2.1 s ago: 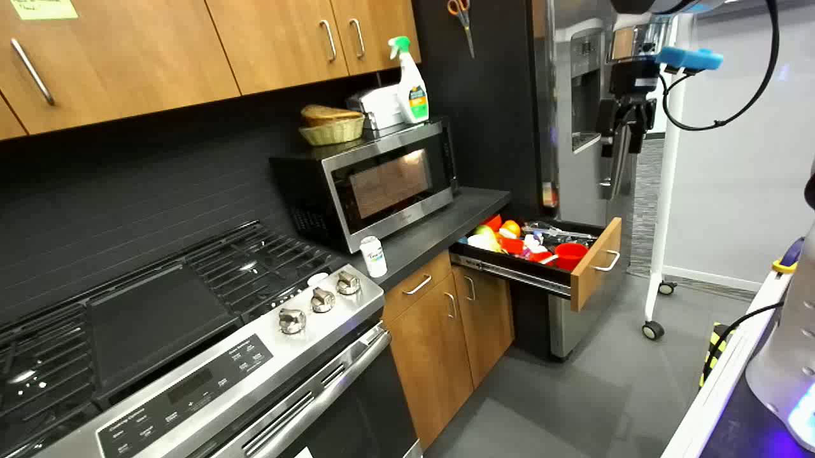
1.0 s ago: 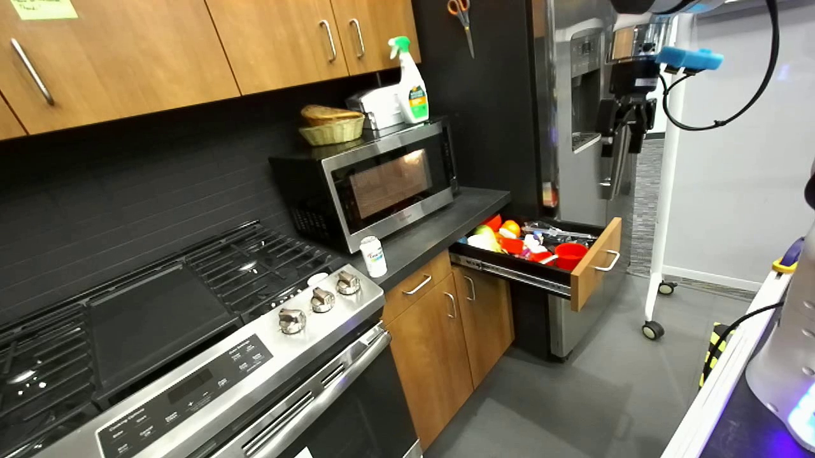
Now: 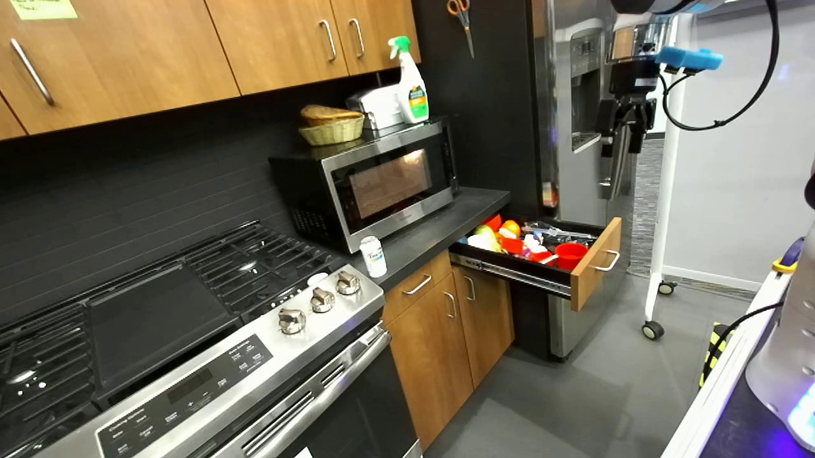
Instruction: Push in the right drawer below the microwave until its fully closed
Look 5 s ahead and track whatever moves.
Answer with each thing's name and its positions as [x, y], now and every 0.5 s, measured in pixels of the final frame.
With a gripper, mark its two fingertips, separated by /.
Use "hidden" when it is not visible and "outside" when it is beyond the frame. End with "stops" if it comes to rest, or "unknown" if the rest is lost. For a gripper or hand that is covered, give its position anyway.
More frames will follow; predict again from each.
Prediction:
gripper: [632, 154]/[607, 158] [631, 154]/[607, 158] [632, 156]/[607, 162] [645, 157]/[621, 166] [668, 157]/[645, 169] [682, 170]/[663, 181] [695, 181]/[680, 193] [715, 185]/[699, 199] [723, 209]/[708, 215] [712, 208]/[702, 213] [705, 214]/[701, 220]

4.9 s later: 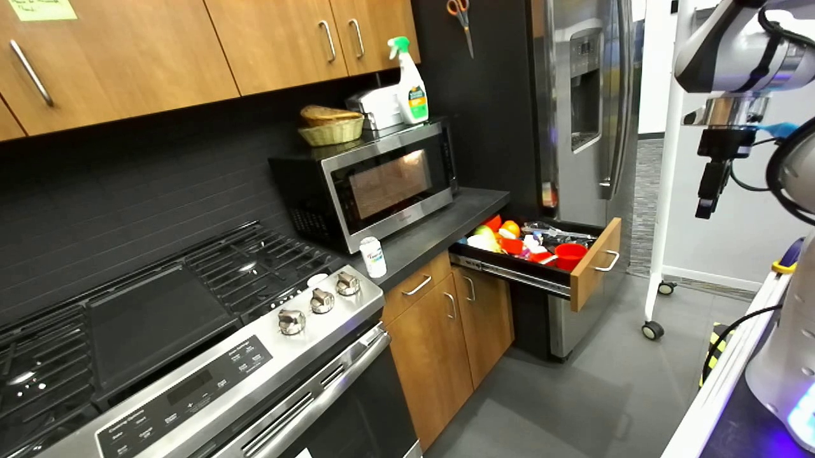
gripper: [706, 211]/[702, 217] [699, 223]/[695, 228] [697, 230]/[691, 235] [696, 230]/[689, 235] [696, 230]/[689, 235] [696, 230]/[689, 235] [696, 230]/[689, 235] [696, 230]/[689, 235] [694, 231]/[688, 236] [688, 240]/[682, 246] [676, 256]/[671, 263]

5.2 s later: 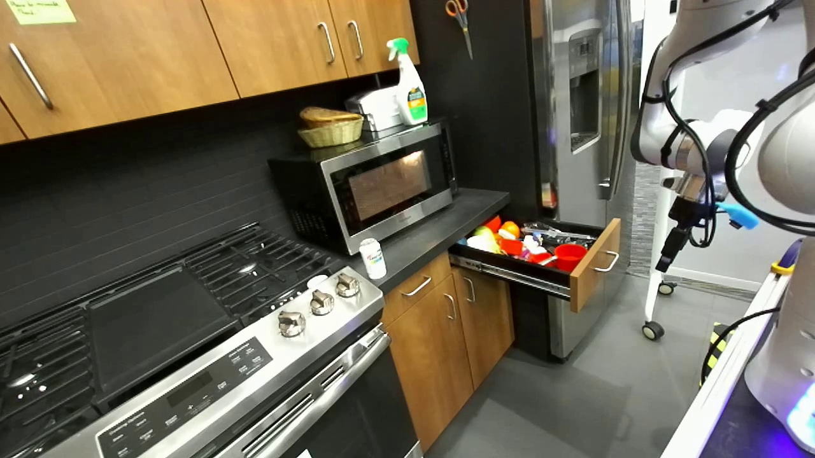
wooden drawer with metal handle: [536, 254] [536, 254] [536, 254] [532, 254] [522, 252] [513, 250] [502, 248] [490, 245] [485, 244] [483, 243] [479, 242]
gripper: [666, 261]/[661, 269] [646, 269]/[640, 279] [633, 270]/[626, 281] [606, 274]/[596, 285] [595, 271]/[582, 282] [582, 266]/[568, 276] [562, 263]/[547, 272] [545, 260]/[528, 269] [536, 258]/[518, 266] [533, 263]/[514, 270] [531, 260]/[511, 266]

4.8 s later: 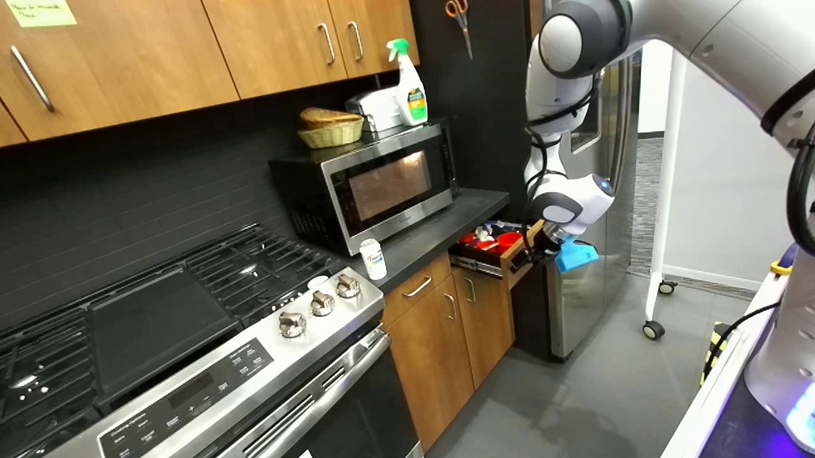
wooden drawer with metal handle: [481, 243] [475, 242] [469, 240] [463, 238] stops
gripper: [532, 262]/[513, 269] [529, 259]/[509, 265] [512, 264]/[492, 270] [502, 270]/[481, 277] [495, 267]/[474, 274] [491, 270]/[470, 277] [506, 293]/[487, 302] [532, 267]/[513, 275] [565, 257]/[547, 265] [568, 270]/[551, 277] [616, 254]/[603, 260]

